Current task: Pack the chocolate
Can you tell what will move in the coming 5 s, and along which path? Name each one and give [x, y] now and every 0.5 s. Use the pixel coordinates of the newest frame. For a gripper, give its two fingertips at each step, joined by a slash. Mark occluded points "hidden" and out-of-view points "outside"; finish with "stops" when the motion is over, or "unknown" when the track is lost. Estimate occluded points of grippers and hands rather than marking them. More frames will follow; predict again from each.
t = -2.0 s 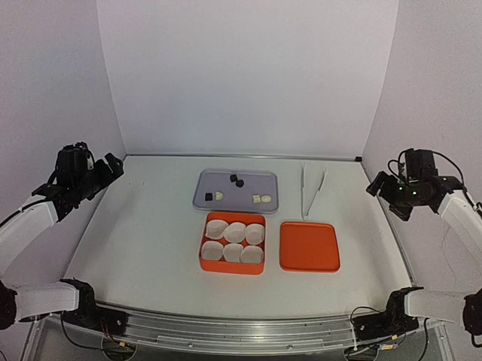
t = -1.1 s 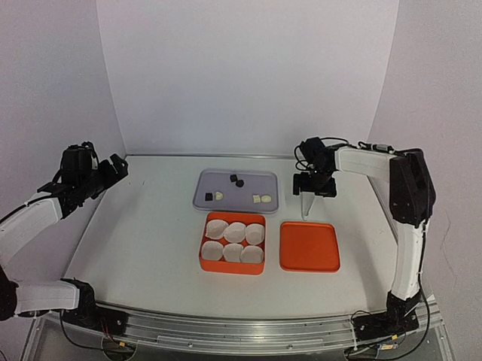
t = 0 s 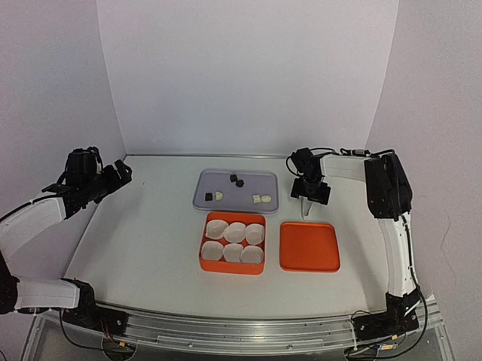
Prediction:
white-handled metal tongs: [310, 192] [310, 192] [310, 192] [315, 178] [310, 174] [290, 176] [264, 180] [264, 183] [262, 184] [263, 184] [270, 180]
robot's left gripper: [107, 185]/[130, 170] [107, 185]/[129, 170] [105, 185]/[128, 170] [106, 186]/[128, 171] [106, 188]/[128, 172] [106, 188]/[128, 172] [104, 189]/[126, 173] [105, 192]/[127, 176] [106, 193]/[128, 177] [106, 193]/[128, 177] [118, 194]/[139, 178]
robot's right gripper: [300, 196]/[322, 201] [301, 196]/[319, 201] [306, 197]/[315, 199] [309, 187]/[317, 188] [305, 173]/[316, 175] [297, 173]/[307, 175] [267, 186]/[275, 182] [267, 190]/[275, 184] [267, 192]/[273, 188] [266, 192]/[271, 188] [272, 186]/[277, 182]

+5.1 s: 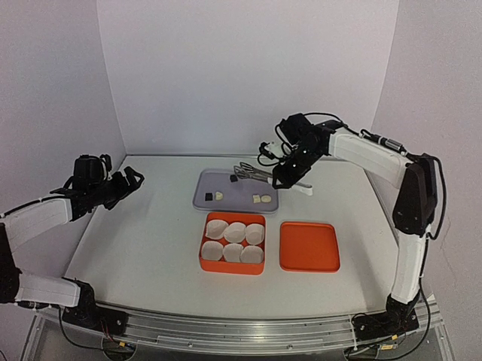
white-handled metal tongs: [271, 179] [282, 222] [286, 234] [288, 240] [287, 240] [287, 239] [286, 239] [284, 235] [276, 209] [262, 175] [259, 178]
round dark chocolate: [242, 173] [241, 219] [246, 237] [250, 247] [251, 247] [251, 248] [253, 254] [255, 259] stops
robot's left gripper: [122, 193]/[142, 177] [142, 199]/[160, 185] [153, 202]/[173, 191] [153, 201]/[173, 191] [153, 200]/[173, 190] [152, 200]/[172, 190] [150, 199]/[171, 189] [148, 199]/[169, 188] [146, 196]/[167, 186] [143, 198]/[164, 187] [142, 200]/[163, 189]
robot's right gripper: [274, 186]/[280, 182] [287, 231]/[291, 225] [297, 249]/[300, 243] [294, 246]/[297, 239] [294, 244]/[297, 237] [293, 245]/[295, 237] [293, 245]/[296, 235] [291, 242]/[294, 232] [280, 214]/[284, 204] [262, 183]/[270, 177] [257, 184]/[266, 181]

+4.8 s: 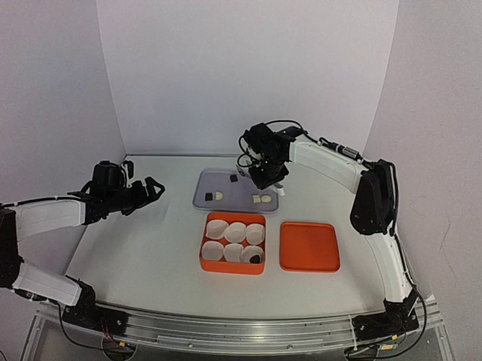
white-handled metal tongs: [261, 178] [253, 180] [250, 185] [249, 186] [253, 183] [261, 189] [271, 221] [273, 234] [274, 240] stops
square dark chocolate: [233, 178] [233, 178] [233, 178] [235, 178] [236, 175] [229, 180] [226, 218] [230, 237] [233, 246] [234, 250] [234, 253]
robot's right gripper: [260, 185]/[269, 180] [250, 186]/[260, 183] [248, 191]/[258, 188] [249, 192]/[256, 190] [253, 192]/[259, 190] [262, 189]/[268, 186] [277, 228]/[280, 224] [282, 245]/[284, 241] [280, 244]/[282, 239] stops

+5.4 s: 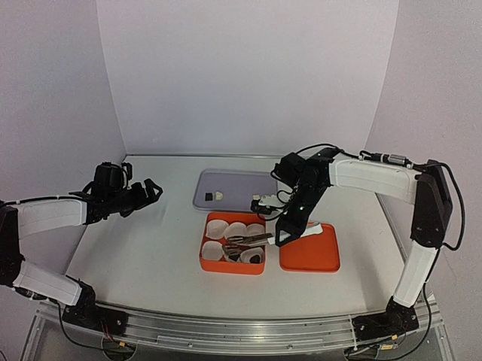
white-handled metal tongs: [270, 238] [263, 212] [255, 184] [244, 184] [241, 187] stops
robot's right gripper: [277, 244]/[280, 237] [277, 237]/[280, 230] [262, 192]/[265, 185] [248, 190]/[251, 183] [248, 193]/[250, 184] [248, 193]/[251, 183] [246, 194]/[249, 185] [247, 196]/[249, 188] [248, 195]/[249, 189] [246, 193]/[248, 187] [248, 185]/[250, 180]

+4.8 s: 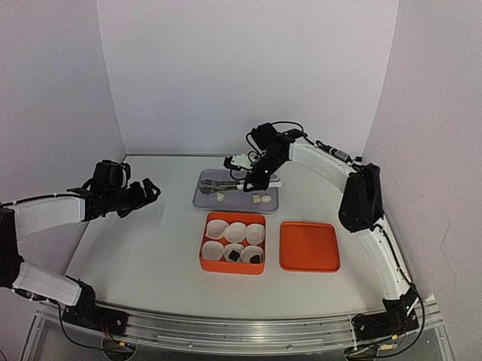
white-handled metal tongs: [239, 185] [247, 201] [255, 219] [259, 230] [256, 233] [254, 236] [253, 237] [252, 238] [253, 233] [261, 219] [286, 184]
square dark chocolate: [206, 188] [209, 205] [213, 224] [216, 236] [214, 240] [214, 243] [213, 245] [213, 250] stops
robot's right gripper: [246, 190]/[248, 184] [257, 184]/[259, 179] [264, 233]/[266, 227] [266, 235]/[268, 229] [262, 240]/[263, 234] [260, 241]/[261, 235] [260, 242]/[261, 236] [259, 244]/[260, 238] [258, 245]/[261, 237] [264, 231]/[266, 221] [290, 185]/[297, 180]

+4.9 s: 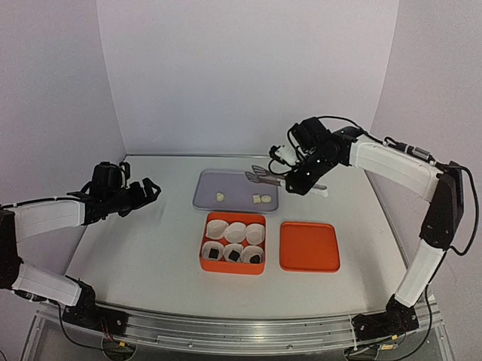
white-handled metal tongs: [285, 183] [292, 191] [293, 194] [294, 191] [297, 194] [295, 199] [297, 200] [299, 198] [296, 187] [285, 208] [284, 225]
oval white chocolate: [266, 199] [266, 199] [266, 199] [266, 199] [266, 199] [266, 199] [266, 199] [268, 194] [264, 176] [254, 191] [255, 205]
robot's right gripper: [287, 190]/[293, 184] [292, 200]/[299, 194] [297, 202]/[303, 196] [297, 198]/[302, 192] [302, 202]/[307, 195] [301, 205]/[305, 198] [304, 206]/[307, 200] [305, 206]/[307, 202] [304, 190]/[308, 186] [292, 218]/[298, 216] [277, 240]/[285, 236]

